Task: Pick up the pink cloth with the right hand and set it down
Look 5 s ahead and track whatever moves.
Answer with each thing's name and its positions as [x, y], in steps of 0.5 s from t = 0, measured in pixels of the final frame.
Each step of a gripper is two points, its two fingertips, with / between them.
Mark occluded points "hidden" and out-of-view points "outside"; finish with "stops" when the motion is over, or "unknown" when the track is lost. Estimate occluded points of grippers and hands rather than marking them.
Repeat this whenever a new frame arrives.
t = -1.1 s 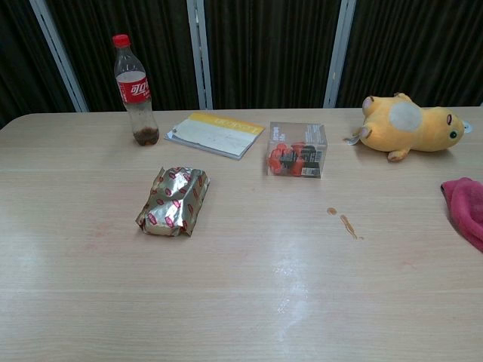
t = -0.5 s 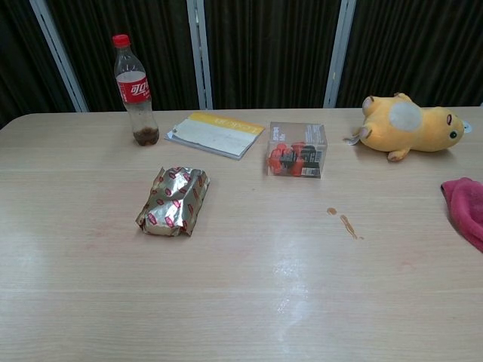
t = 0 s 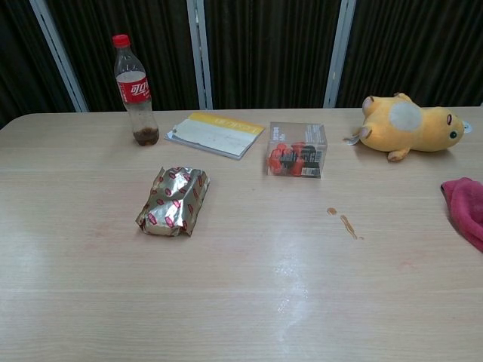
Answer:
pink cloth: [475, 215] [475, 215] [475, 215] [476, 216] [472, 217] [447, 219] [397, 222] [360, 222] [359, 219] [398, 210] [433, 199]
right gripper: outside outside outside outside outside [448, 209]/[437, 190] [382, 214]/[371, 194] [336, 212]/[326, 194] [337, 207]/[329, 190] [386, 195]/[378, 178] [435, 182]/[427, 165]

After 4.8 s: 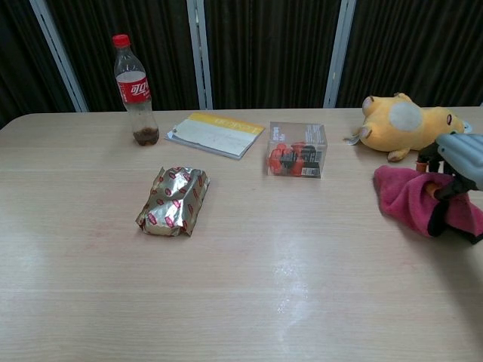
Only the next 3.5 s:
pink cloth: [429, 204] [438, 193] [462, 194] [471, 199] [462, 207] [469, 219] [469, 228] [469, 228]
right gripper: [429, 188]/[420, 171] [445, 173]/[436, 156] outside outside outside outside outside outside

